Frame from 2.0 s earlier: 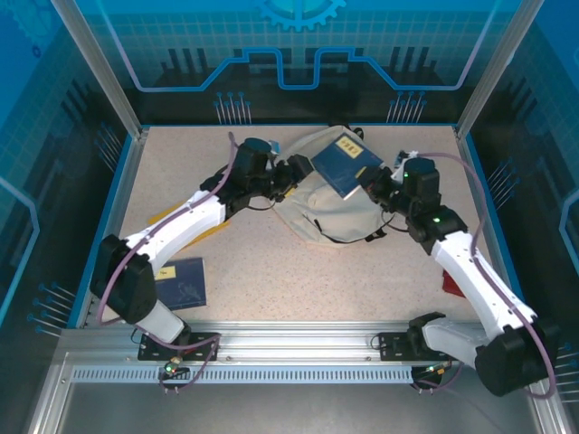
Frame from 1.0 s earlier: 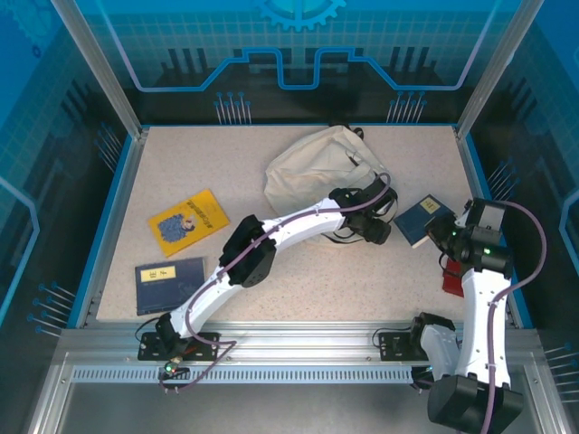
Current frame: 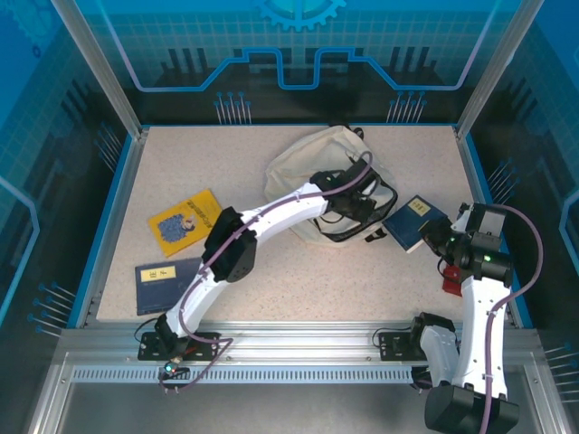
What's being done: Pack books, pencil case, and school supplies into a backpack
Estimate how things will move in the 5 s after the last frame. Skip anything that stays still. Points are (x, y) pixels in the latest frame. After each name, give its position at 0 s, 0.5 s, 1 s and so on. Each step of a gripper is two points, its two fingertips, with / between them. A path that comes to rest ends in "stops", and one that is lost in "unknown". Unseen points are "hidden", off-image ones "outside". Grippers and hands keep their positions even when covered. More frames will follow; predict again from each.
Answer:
blue book with yellow label: (415, 223) (385, 218) (364, 202) (348, 189) hidden hidden hidden hidden hidden hidden hidden
yellow illustrated book: (188, 222) (188, 222) (188, 222) (188, 222) (188, 222) (188, 222) (188, 222) (188, 222) (190, 222) (214, 228) (249, 243)
robot's left gripper: (360, 205)/(361, 205) (353, 171)/(354, 171) (353, 172)/(354, 172) (354, 169)/(355, 169) (348, 166)/(349, 166) (339, 173)/(351, 173) (254, 183)/(282, 172) (206, 198)/(232, 183) (208, 200)/(232, 188) (244, 219)/(270, 210) (260, 252)/(286, 243)
robot's right gripper: (427, 229)/(428, 230) (401, 224)/(402, 225) (386, 202)/(386, 203) (358, 186)/(359, 187) (343, 177)/(349, 191) (375, 199)/(384, 213) (397, 217)/(424, 235) (379, 210)/(406, 226) (377, 209)/(404, 226) (375, 210)/(401, 227) (352, 207)/(379, 220)

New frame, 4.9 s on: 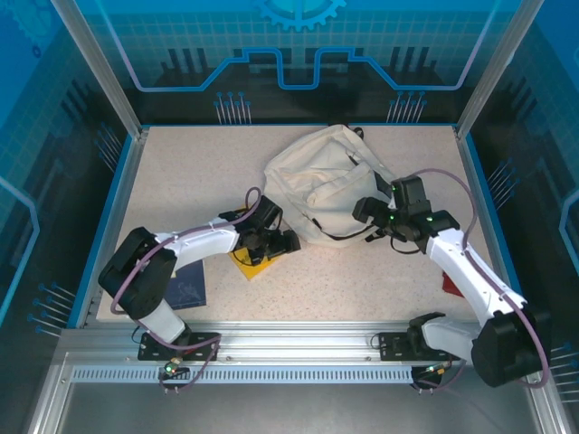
yellow illustrated book: (248, 242) (253, 247) (258, 251) (262, 256) (262, 256) (258, 256) (257, 256) (269, 241) (280, 231) (287, 226) (279, 211)
robot's left gripper: (266, 253)/(291, 243) (234, 227)/(249, 220) (245, 241)/(253, 237) (227, 253)/(249, 241) (225, 268)/(241, 259) (230, 267)/(241, 261) (228, 266)/(246, 255) (238, 261)/(258, 244) (257, 252)/(273, 234) (270, 239)/(279, 227) (255, 229)/(258, 226)
robot's right gripper: (361, 209)/(388, 224) (302, 217)/(327, 221) (282, 228)/(297, 229) (274, 244)/(288, 242) (273, 248)/(285, 246) (271, 246)/(277, 245) (277, 244)/(277, 244) (290, 230)/(290, 230) (302, 219)/(302, 219) (306, 217)/(306, 217) (312, 202)/(330, 212)

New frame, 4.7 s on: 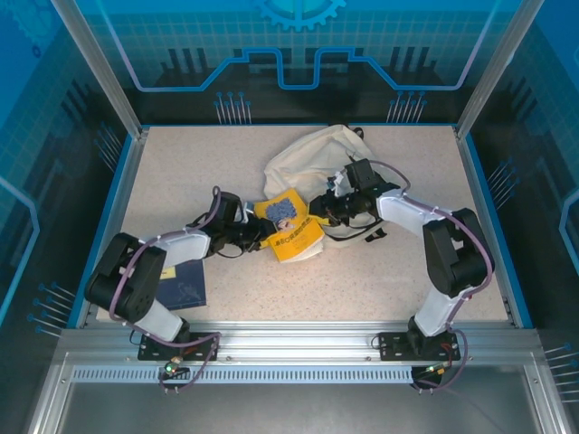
yellow illustrated book: (289, 225) (273, 202) (275, 174) (294, 150) (301, 153) (324, 164) (393, 185) (426, 203) (429, 208) stops
robot's left gripper: (271, 233)/(275, 227) (245, 222)/(248, 219) (264, 169)/(266, 166) (280, 154)/(281, 150) (282, 151)/(282, 147) (275, 180)/(286, 160) (319, 196)/(340, 191) (362, 207)/(381, 213) (366, 213)/(376, 216) (361, 212)/(374, 217) (364, 213)/(365, 214)
robot's right gripper: (308, 213)/(314, 217) (317, 202)/(338, 214) (316, 188)/(325, 209) (316, 163)/(315, 184) (315, 159)/(313, 168) (333, 173)/(334, 176) (400, 188)/(403, 191) (437, 210)/(440, 214) (430, 215)/(433, 218) stops

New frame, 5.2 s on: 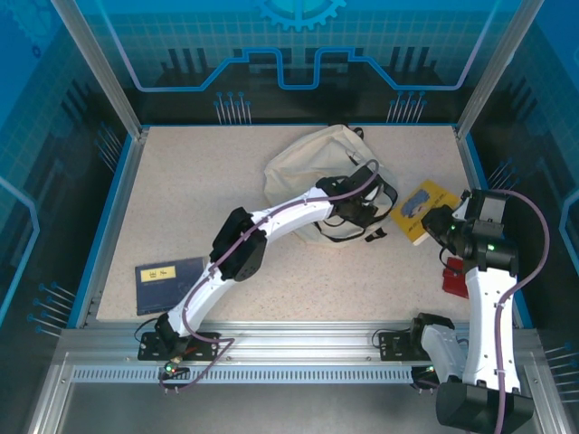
yellow illustrated book: (426, 212) (405, 212) (378, 197) hidden hidden hidden hidden hidden hidden hidden hidden
navy notebook with yellow label: (170, 286) (170, 286) (170, 286) (170, 286) (170, 286) (170, 286) (170, 286) (170, 286) (193, 276) (215, 266) (238, 257)
robot's left gripper: (362, 209)/(362, 210) (343, 158)/(344, 158) (346, 166)/(347, 166) (347, 164)/(347, 165) (345, 165)/(346, 165) (341, 165)/(342, 165) (303, 177)/(329, 175) (193, 238)/(222, 222) (181, 265)/(208, 246) (205, 256)/(233, 242) (260, 252)/(290, 245)
robot's right gripper: (430, 217)/(433, 221) (415, 219)/(418, 222) (388, 202)/(390, 205) (361, 191)/(362, 194) (335, 170)/(337, 175) (357, 195)/(364, 213) (392, 198)/(411, 219) (349, 194)/(378, 205) (332, 193)/(361, 202) stops

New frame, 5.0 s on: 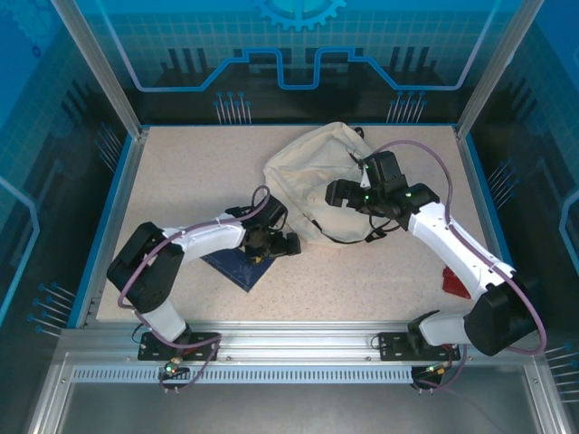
navy notebook with yellow label: (238, 257) (238, 257) (238, 257) (241, 255) (244, 252) (242, 242) (242, 231) (253, 191) (271, 163) (279, 157) (296, 161)
robot's left gripper: (260, 252)/(290, 245) (211, 249)/(239, 233) (201, 267)/(221, 251) (212, 266)/(228, 252) (228, 262)/(241, 248) (237, 253)/(245, 244) (237, 245)/(239, 243) (254, 192)/(256, 189) (275, 165)/(276, 163) (280, 164)/(281, 161) (279, 174)/(283, 159)
robot's right gripper: (333, 192)/(362, 201) (285, 212)/(310, 211) (259, 241)/(273, 237) (264, 246)/(273, 244) (263, 249)/(271, 247) (260, 249)/(269, 248) (269, 238)/(284, 238) (287, 196)/(303, 208) (302, 172)/(305, 189) (300, 168)/(299, 180) (304, 171)/(304, 173)

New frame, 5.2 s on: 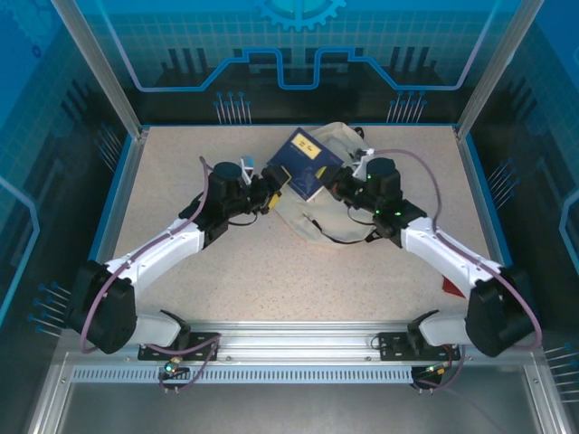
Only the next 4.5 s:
navy notebook with yellow label: (305, 164) (391, 172) (411, 189) (432, 206) (428, 207) (417, 209) (382, 204) (362, 202) (346, 195) (328, 185)
robot's left gripper: (275, 187)/(284, 169) (308, 204)/(329, 198) (357, 218)/(376, 223) (360, 218)/(372, 223) (364, 219)/(365, 219) (338, 167)/(339, 167) (325, 164)/(326, 164) (328, 169)/(329, 169) (332, 174)/(333, 174) (332, 174)/(333, 174)
robot's right gripper: (321, 171)/(322, 172) (400, 180)/(402, 181) (440, 207)/(442, 208) (437, 212)/(439, 214) (436, 212)/(437, 214) (426, 216)/(428, 217) (393, 213)/(394, 214) (377, 206)/(378, 208) (362, 197)/(363, 198) (345, 187)/(347, 191)

